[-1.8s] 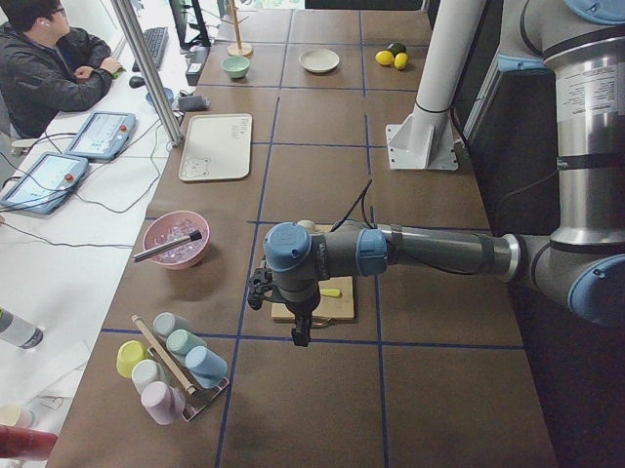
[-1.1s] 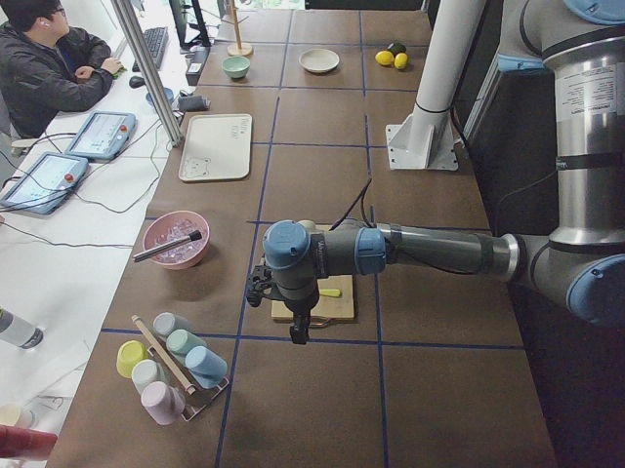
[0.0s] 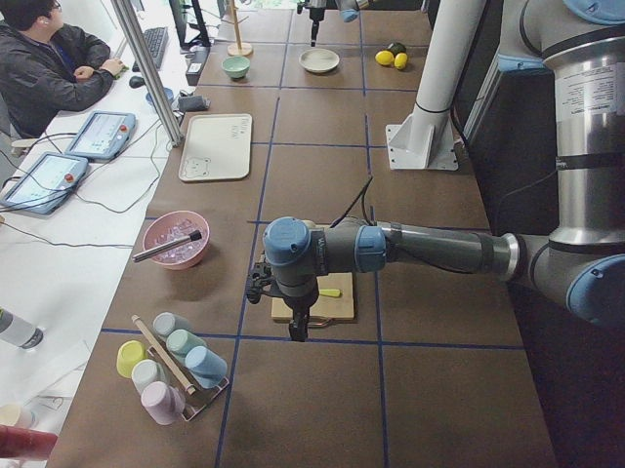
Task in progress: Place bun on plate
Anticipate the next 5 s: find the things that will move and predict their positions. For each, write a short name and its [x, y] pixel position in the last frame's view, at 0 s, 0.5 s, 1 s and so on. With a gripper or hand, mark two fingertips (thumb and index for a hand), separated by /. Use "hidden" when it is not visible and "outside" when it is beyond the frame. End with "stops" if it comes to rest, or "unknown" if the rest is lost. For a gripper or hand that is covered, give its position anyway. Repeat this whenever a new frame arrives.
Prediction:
round cream plate: [319, 60] [319, 60] [310, 65] [296, 72] [288, 89] [291, 120] [293, 139] stops
hand on the left: [78, 70]/[76, 75] [78, 70]/[76, 75] [78, 71]/[77, 77] [78, 72]/[78, 79] [80, 69]/[82, 77] [86, 60]/[93, 66] [105, 51]/[116, 53] [141, 40]/[153, 37] [148, 38]/[160, 34] stops
hand on the right: [114, 60]/[124, 65] [114, 61]/[125, 66] [121, 64]/[131, 69] [131, 69]/[141, 74] [138, 72]/[147, 77] stops
robot's left gripper: [304, 336]/[311, 301] [304, 336]/[311, 301] [304, 336]/[311, 301] [304, 336]/[311, 301] [303, 336]/[310, 301] [302, 335]/[309, 300] [302, 334]/[309, 300] [302, 333]/[309, 299] [303, 325]/[313, 292] [286, 310]/[298, 279] [250, 268]/[264, 240]
robot's right gripper: [313, 49]/[315, 43] [318, 55]/[319, 49] [317, 55]/[318, 54] [302, 57]/[302, 57] [288, 78]/[288, 78] [294, 114]/[294, 114] [303, 128]/[303, 127] [295, 116]/[300, 110] [273, 72]/[276, 62] [278, 26]/[277, 17] [296, 12]/[294, 3]

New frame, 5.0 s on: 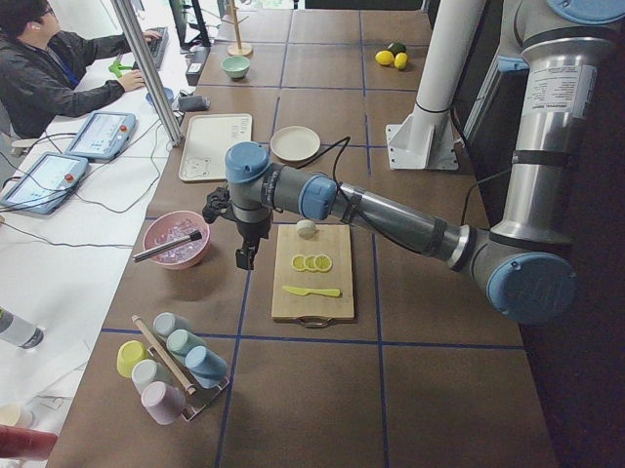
small white bun: [306, 228] [306, 228] [306, 228] [306, 228] [306, 228] [302, 209] [297, 187] [297, 160] [298, 138] stops
robot's left gripper: [250, 268]/[264, 240] [274, 232]/[285, 208] [298, 228]/[303, 207] [306, 237]/[309, 217] [310, 243]/[312, 226] [311, 233]/[312, 229] [305, 198]/[306, 196] [306, 158]/[305, 156] [301, 144]/[301, 142] [302, 145]/[299, 137] [302, 143]/[298, 128]
robot's right gripper: [296, 12]/[294, 3] [305, 10]/[303, 1] stops

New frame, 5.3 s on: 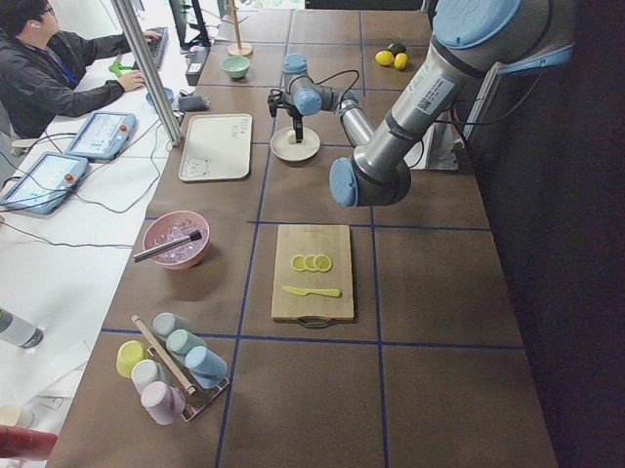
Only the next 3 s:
robot's left gripper: [299, 144]/[297, 128] [272, 183]/[280, 162] [249, 254]/[262, 229] [261, 321]/[272, 288] [272, 338]/[281, 303] [273, 339]/[281, 304] [276, 342]/[284, 306]

